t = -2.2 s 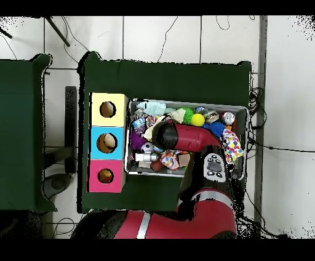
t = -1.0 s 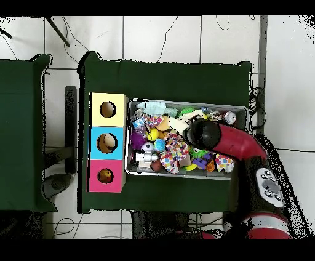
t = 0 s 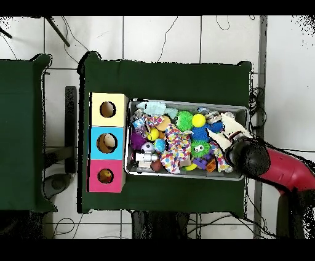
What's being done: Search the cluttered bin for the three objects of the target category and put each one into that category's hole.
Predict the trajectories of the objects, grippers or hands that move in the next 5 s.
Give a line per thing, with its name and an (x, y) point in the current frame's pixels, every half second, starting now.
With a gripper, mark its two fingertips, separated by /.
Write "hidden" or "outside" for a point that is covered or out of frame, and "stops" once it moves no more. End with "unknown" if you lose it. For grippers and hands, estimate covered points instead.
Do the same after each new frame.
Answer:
cream cloth: (228, 132) (217, 135) (211, 134) stops
robot gripper: (225, 138)/(229, 142) (210, 142)/(219, 136) (207, 145)/(220, 136) (204, 146)/(217, 136) (182, 142)/(194, 132) (180, 137)/(192, 128) (174, 137)/(186, 128) (164, 137)/(177, 129) (155, 139)/(168, 132) (155, 140)/(168, 133) (153, 141)/(166, 134)

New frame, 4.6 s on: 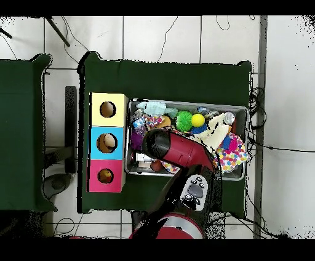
large polka-dot cloth: (176, 149) (176, 149) (176, 149) (178, 148) (183, 147) (182, 147) (181, 148) (180, 150) stops
robot gripper: (155, 140)/(168, 133) (151, 141)/(164, 135) (145, 140)/(158, 135) (161, 138)/(174, 136) (175, 137)/(188, 136) (173, 135)/(186, 135) (174, 133)/(187, 133) (175, 134)/(189, 134) (173, 133)/(186, 133) (176, 132)/(189, 132) (180, 132)/(193, 132)

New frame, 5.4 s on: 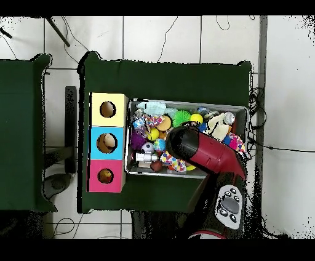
robot gripper: (181, 132)/(194, 132) (176, 134)/(190, 134) (171, 137)/(184, 137) (169, 139)/(183, 139) (171, 140)/(184, 140) (172, 140)/(185, 140) (170, 140)/(183, 140) stops

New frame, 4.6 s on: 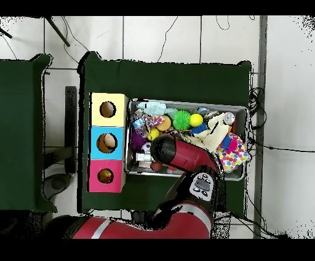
cream cloth: (212, 134) (212, 134) (212, 134) (212, 134) (212, 133) (213, 132) (215, 129) (219, 126) stops
large polka-dot cloth: (179, 148) (180, 147) (182, 147) (184, 147) (187, 147) (192, 147) (200, 148) (214, 151) (218, 153) (216, 154) (215, 154)
robot gripper: (168, 139)/(181, 141) (169, 138)/(182, 140) (173, 137)/(186, 139) (176, 138)/(187, 140) (182, 140)/(186, 141) (187, 141)/(190, 142) (193, 142)/(197, 143) (205, 144)/(209, 145) (208, 146)/(212, 147) (206, 146)/(210, 147) (204, 149)/(211, 141)

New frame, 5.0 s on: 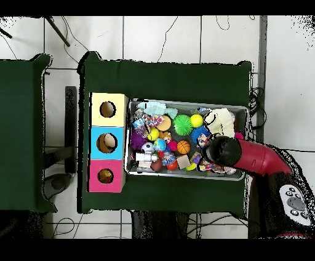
robot gripper: (204, 149)/(211, 141) (200, 147)/(208, 135) (204, 142)/(212, 130) (185, 138)/(193, 127) (164, 135)/(172, 124) (162, 139)/(172, 128) (162, 143)/(172, 134) (157, 141)/(168, 135) (161, 140)/(173, 136) stops

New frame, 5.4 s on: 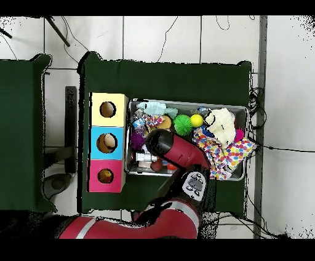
small doll in pink dress: hidden hidden hidden hidden hidden hidden hidden hidden hidden (180, 147) (170, 163)
robot gripper: (157, 140)/(170, 137) (156, 140)/(169, 137) (157, 140)/(169, 137) (157, 140)/(170, 137) (157, 140)/(169, 137) (160, 140)/(167, 138) (160, 140)/(166, 138) (161, 138)/(166, 136) (168, 135)/(174, 133) (176, 148)/(182, 146) (166, 164)/(172, 162)

